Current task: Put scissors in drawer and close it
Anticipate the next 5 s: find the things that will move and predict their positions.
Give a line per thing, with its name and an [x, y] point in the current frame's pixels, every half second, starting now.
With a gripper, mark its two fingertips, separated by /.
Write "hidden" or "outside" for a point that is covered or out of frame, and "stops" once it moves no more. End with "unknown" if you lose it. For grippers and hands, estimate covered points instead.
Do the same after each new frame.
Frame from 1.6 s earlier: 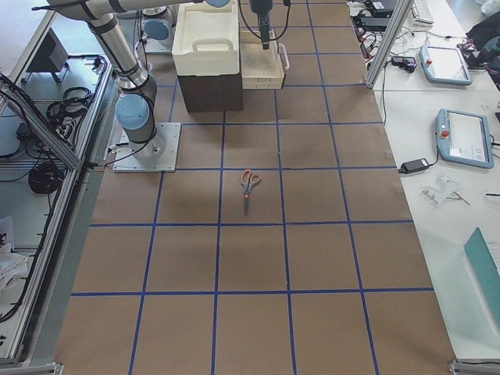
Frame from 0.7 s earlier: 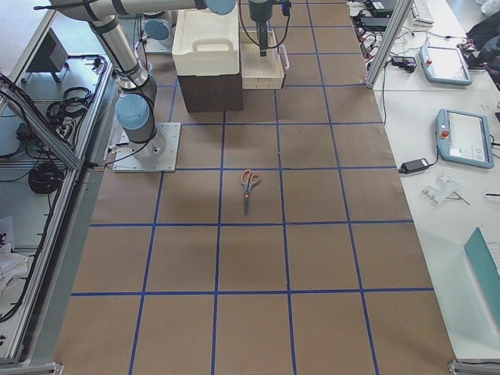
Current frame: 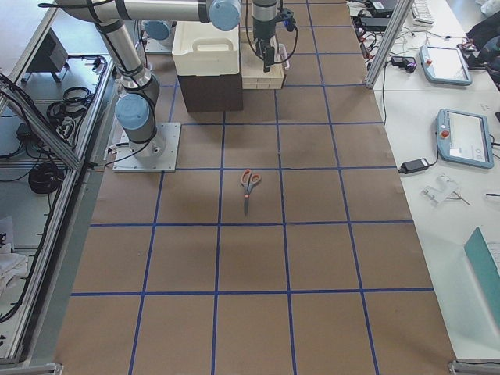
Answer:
orange-handled scissors: [249, 187] [249, 187] [249, 187] [249, 187] [249, 187] [249, 187] [249, 187] [249, 187] [250, 189] [257, 168] [267, 123]
left gripper: [266, 72]/[270, 63] [252, 113]/[263, 110] [238, 154]/[256, 157] [227, 186]/[251, 192] [227, 191]/[250, 195] [230, 193]/[249, 195] [236, 193]/[249, 194] [242, 193]/[249, 193] [247, 194]/[251, 194] [253, 173]/[259, 174] [263, 129]/[270, 130]

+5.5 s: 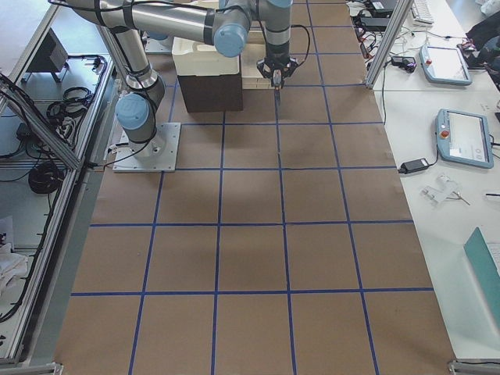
orange-handled scissors: [278, 78] [273, 69] [268, 59] [263, 49] [262, 55] stops
left gripper: [273, 86]/[281, 87] [269, 75]/[276, 75] [265, 63]/[271, 63] [260, 52]/[267, 52] [254, 47]/[267, 47] [252, 41]/[272, 42] [260, 34]/[282, 38] [263, 37]/[273, 35] [265, 39]/[265, 32] stops

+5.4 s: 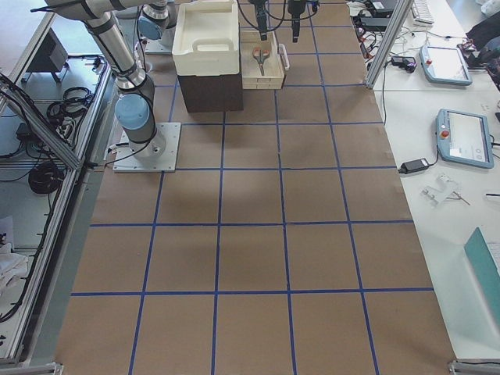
right gripper: [295, 42]/[295, 36] [295, 47]/[295, 40] [295, 51]/[295, 44] [293, 53]/[293, 46] [291, 56]/[291, 48] [288, 57]/[289, 50] [286, 58]/[286, 50] stops

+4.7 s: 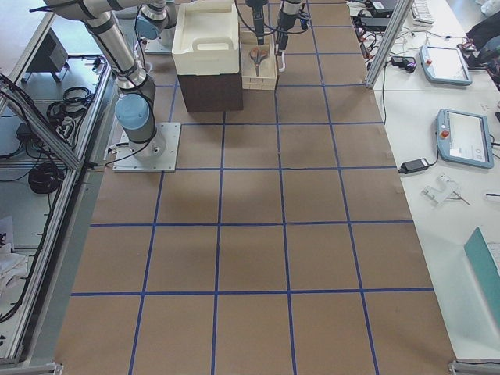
orange-handled scissors: [258, 59] [257, 59] [257, 59] [256, 59] [256, 59] [256, 59] [250, 59] [245, 59] hidden hidden hidden
wooden drawer with white handle: [256, 60] [256, 60] [255, 60] [255, 60] [255, 60] [254, 60] [248, 60] [241, 59] [234, 59] [229, 59] [225, 59]
right gripper: [279, 55]/[279, 49] [284, 57]/[284, 51] [289, 59]/[289, 52] [294, 60]/[294, 53] [289, 62]/[289, 55] [285, 63]/[285, 56] [278, 62]/[278, 55] [272, 61]/[272, 54] [264, 59]/[264, 51] [259, 58]/[259, 49] [254, 58]/[254, 46]

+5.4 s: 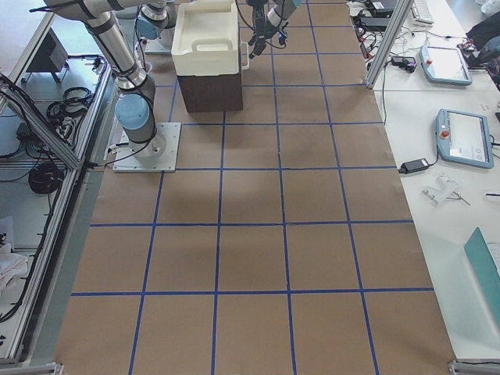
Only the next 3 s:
right gripper: [251, 58]/[250, 45] [261, 45]/[260, 34] [271, 32]/[271, 23] [282, 19]/[281, 13] outside outside outside

